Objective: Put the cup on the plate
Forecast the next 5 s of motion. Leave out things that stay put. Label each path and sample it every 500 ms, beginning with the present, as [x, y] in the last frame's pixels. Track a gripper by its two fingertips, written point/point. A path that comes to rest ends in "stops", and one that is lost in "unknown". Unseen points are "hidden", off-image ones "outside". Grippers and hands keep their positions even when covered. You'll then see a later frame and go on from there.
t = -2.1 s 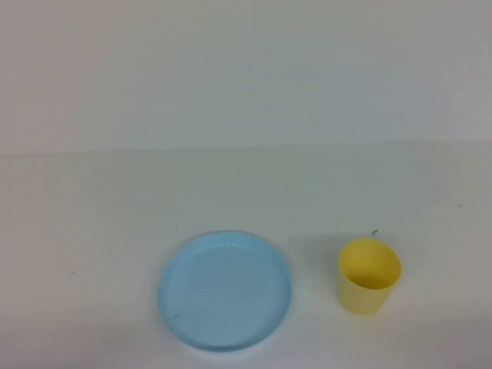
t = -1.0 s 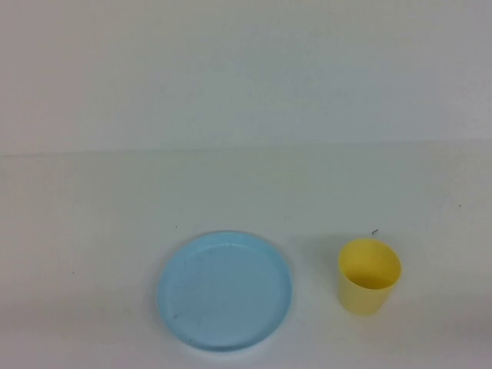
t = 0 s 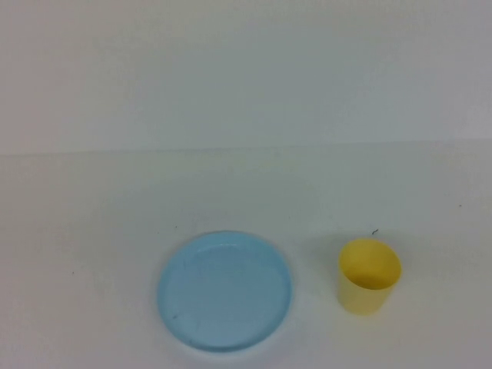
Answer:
light blue plate: [224, 291] [224, 291] [224, 291] [224, 291] [224, 291] [224, 291] [219, 292] [210, 299] [205, 314] [254, 290] [274, 279]
robot's left gripper: outside outside [132, 219]/[171, 228] [172, 233]/[205, 241] [150, 239]/[180, 242] [150, 256]/[177, 258] [149, 264]/[176, 266] [139, 272]/[159, 276] [151, 273]/[151, 273] [200, 231]/[200, 231] [220, 214]/[220, 214]

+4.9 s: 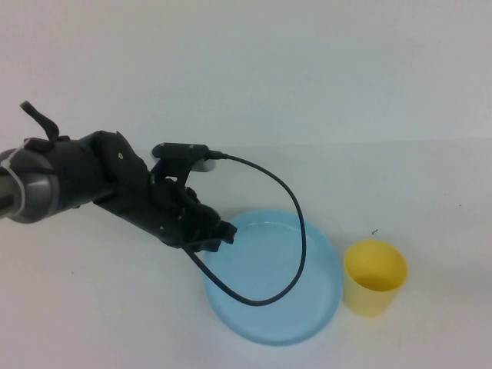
light blue plate: [273, 278] [276, 284] [279, 286] stops
yellow cup: [374, 277] [377, 277] [379, 277] [380, 277] [380, 277] [380, 277] [381, 278] [388, 287] [330, 253] [291, 241] [280, 262]
robot's left gripper: [218, 218]/[218, 218] [214, 233]/[229, 235] [191, 156]/[208, 160] [58, 38]/[58, 38] [12, 212]/[12, 212] [24, 242]/[24, 242] [23, 241]/[23, 241] [24, 243]/[24, 244] [8, 242]/[8, 242] [1, 252]/[2, 252] [2, 248]/[2, 248]
robot's right gripper: outside outside outside [478, 248]/outside [417, 235]/[439, 218] [405, 240]/[432, 217] [375, 243]/[401, 225] [387, 249]/[389, 248] [389, 151]/[391, 150] [283, 216]/[284, 215] [278, 229]/[280, 228]

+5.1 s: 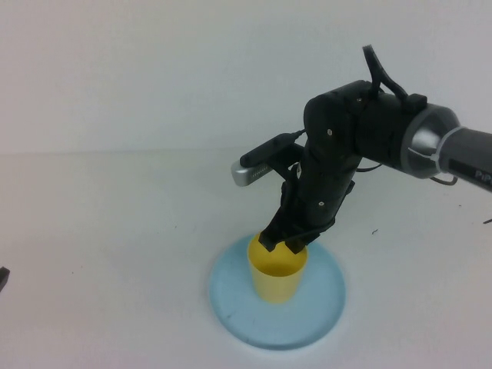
robot's right gripper: [278, 229]/[280, 228] [266, 214]/[289, 198] [344, 82]/[367, 66] outside outside outside outside outside outside outside outside

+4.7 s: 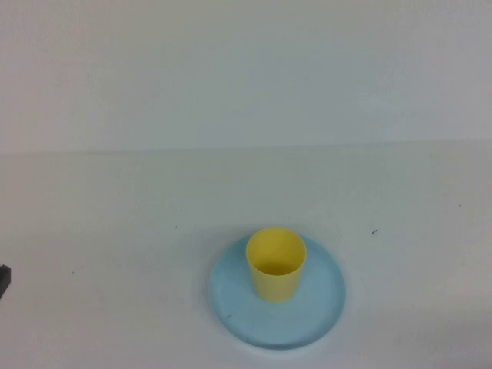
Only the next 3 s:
robot's left gripper: [3, 247]/[3, 247] [2, 246]/[2, 246] outside outside outside outside outside

